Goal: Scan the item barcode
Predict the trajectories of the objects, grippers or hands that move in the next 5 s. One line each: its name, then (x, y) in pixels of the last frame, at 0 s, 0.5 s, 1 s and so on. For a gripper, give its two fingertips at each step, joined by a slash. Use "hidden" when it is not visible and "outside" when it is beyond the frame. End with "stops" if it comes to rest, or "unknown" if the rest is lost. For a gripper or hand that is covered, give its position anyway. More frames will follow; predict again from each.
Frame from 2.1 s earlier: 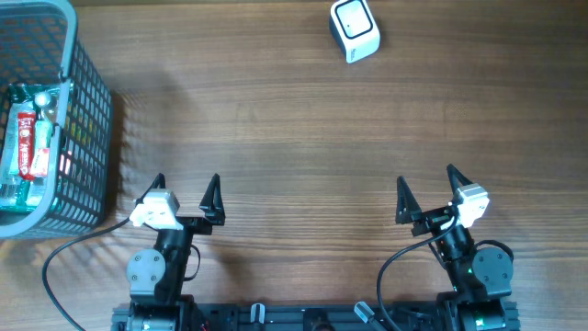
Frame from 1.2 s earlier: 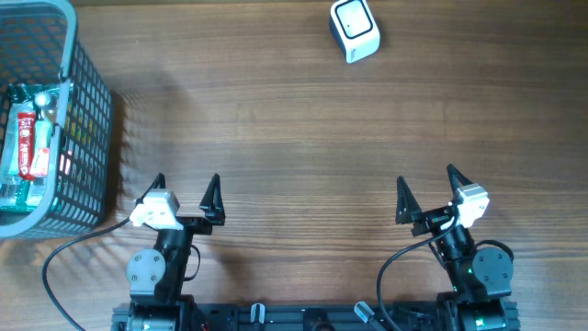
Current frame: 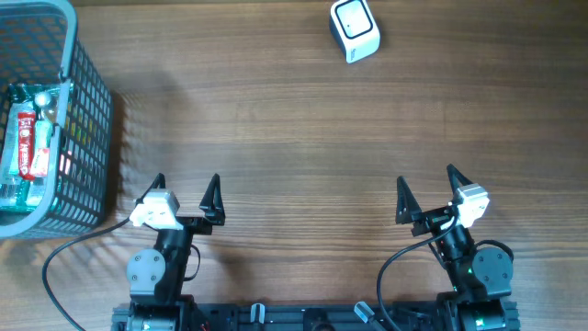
robot's left gripper: (163, 175)/(208, 175) (163, 175)/(208, 175) (163, 175)/(208, 175) (165, 174)/(209, 175) (130, 157)/(185, 159) (123, 43)/(183, 43) outside/(14, 19) (3, 95)/(46, 82) (38, 108)/(72, 99) (54, 111)/(71, 106) (56, 110)/(69, 107)

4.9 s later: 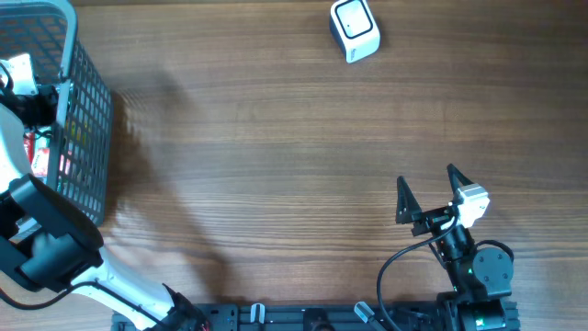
yellow bottle with silver cap: hidden (50, 107) hidden (173, 42) (291, 106) (329, 131) hidden hidden hidden hidden (369, 161)
robot's left gripper: (56, 110)/(70, 106) (37, 87)/(47, 84) outside (145, 28)/(160, 28) (284, 84)/(296, 85) (333, 110)/(344, 110) (364, 134)/(375, 135) (366, 143)/(386, 145) (363, 131)/(400, 142) (263, 48)/(317, 58) (67, 36)/(129, 15)

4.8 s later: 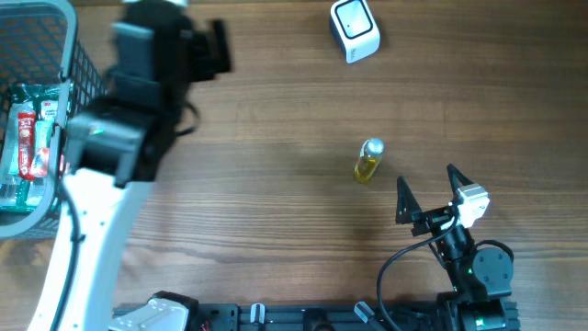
robot's left gripper: (140, 29)/(202, 20) outside/(41, 31) outside/(10, 95) (15, 168)/(49, 129) (42, 180)/(72, 144) (56, 177)/(77, 151) (62, 175)/(77, 156) (65, 167)/(77, 151) outside (99, 55)/(121, 42) (237, 96)/(259, 94)

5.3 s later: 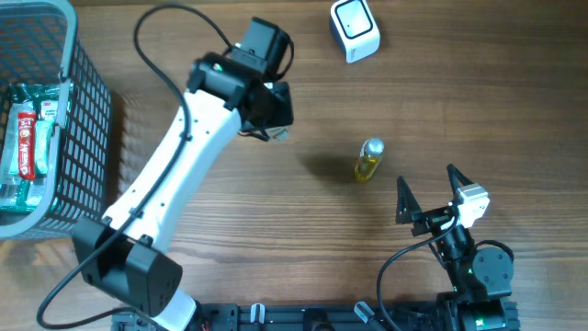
small jar with green lid: (275, 121) (297, 149) hidden hidden hidden (309, 161) stops
robot's left gripper: (264, 116)/(284, 113) (286, 149)/(305, 142) (302, 160)/(320, 151) (303, 161)/(320, 152) (296, 165)/(330, 149) (288, 138)/(334, 137) (282, 146)/(325, 155) (285, 148)/(328, 157) (294, 157)/(298, 157) (289, 173)/(289, 173) (288, 179)/(288, 179)

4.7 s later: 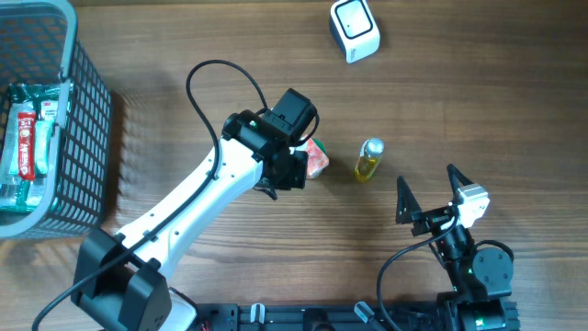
robot's left gripper: (286, 178)/(287, 178) (287, 180)/(287, 180) (285, 187)/(285, 187) (298, 171)/(298, 171) (303, 166)/(303, 166) (282, 172)/(293, 173) (168, 72)/(214, 69) outside outside/(9, 71) outside/(50, 131) (22, 149)/(69, 147)

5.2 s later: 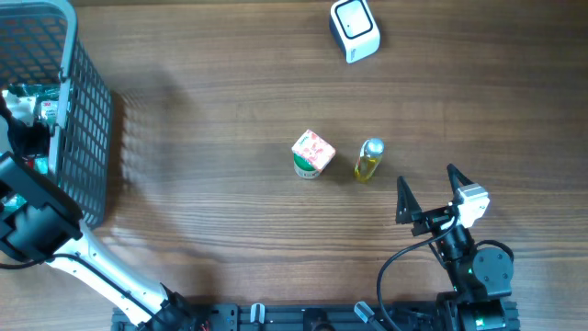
flat green and white package: (33, 147) (33, 147) (11, 57) (105, 70) (181, 91) (214, 124) (216, 146) stops
red coffee stick sachet: (26, 145) (29, 143) hidden (147, 79) (185, 92) (219, 125) (224, 149) stops
mint green soft packet: (33, 147) (33, 147) hidden hidden (208, 101) (216, 125) (220, 148) stops
robot's left gripper: (22, 154)/(68, 152) (44, 151)/(45, 150) outside/(0, 31) (98, 23)/(99, 23) (193, 92)/(194, 92) (219, 124)/(220, 124) (211, 151)/(239, 151) (198, 130)/(242, 129) (146, 104)/(191, 93) (133, 106)/(177, 94) (133, 106)/(177, 94)

